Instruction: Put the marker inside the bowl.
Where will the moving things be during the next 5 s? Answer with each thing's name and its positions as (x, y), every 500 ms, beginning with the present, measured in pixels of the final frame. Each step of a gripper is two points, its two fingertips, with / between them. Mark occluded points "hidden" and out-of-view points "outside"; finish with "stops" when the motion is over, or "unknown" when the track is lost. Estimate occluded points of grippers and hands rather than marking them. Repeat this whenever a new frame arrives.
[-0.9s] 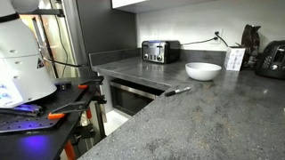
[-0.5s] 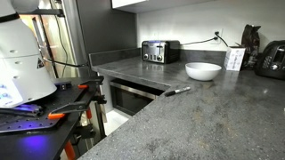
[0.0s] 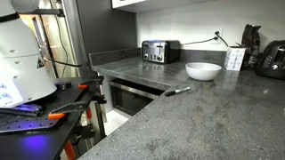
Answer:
black and grey marker: (178, 92) (178, 92) (178, 92) (178, 92) (178, 92) (178, 92) (176, 83) (172, 71) (168, 59) (152, 50) (150, 43)
gripper: outside/(124, 1) (144, 36)/(137, 37) (155, 64)/(146, 60) (170, 83)/(159, 77) (180, 92)/(168, 84) (179, 96)/(171, 92) (176, 96)/(173, 95) (177, 85)/(175, 84) (171, 61)/(169, 60) (155, 49)/(152, 48) (152, 40)/(149, 38)

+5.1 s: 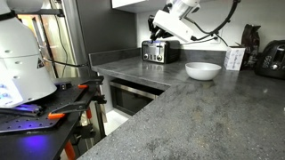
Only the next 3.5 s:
black and grey marker: (152, 41) (160, 41) (160, 41) (168, 42) (177, 48) (185, 51) (192, 53) (198, 55)
gripper: (154, 40)/(152, 39) (163, 41)/(160, 40) (163, 41)/(160, 39) (169, 43)/(166, 42) (180, 51)/(177, 50) (191, 56)/(188, 55) (202, 58)/(189, 58) (197, 59)/(179, 57)

